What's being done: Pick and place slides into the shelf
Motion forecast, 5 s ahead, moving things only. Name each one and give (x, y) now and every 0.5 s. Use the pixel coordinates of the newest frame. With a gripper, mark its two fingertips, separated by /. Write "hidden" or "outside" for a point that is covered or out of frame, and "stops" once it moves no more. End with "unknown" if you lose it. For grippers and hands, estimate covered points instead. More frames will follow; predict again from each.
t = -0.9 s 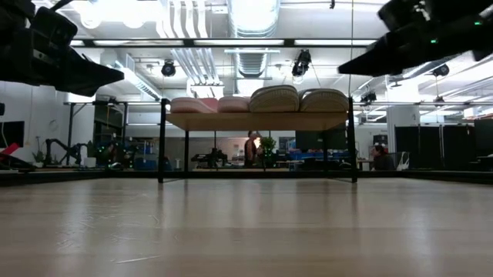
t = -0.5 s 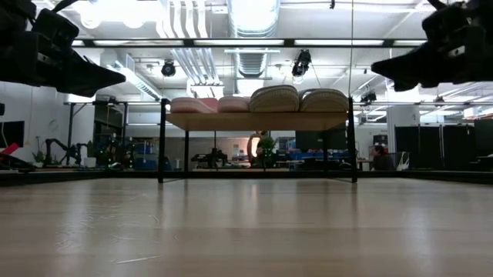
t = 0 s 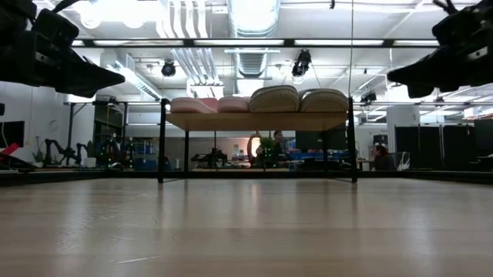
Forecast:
robot's left gripper: (122, 88)/(122, 88) (118, 84)/(118, 84) (120, 77)/(120, 77) (120, 77)/(120, 77) (120, 77)/(120, 77) stops

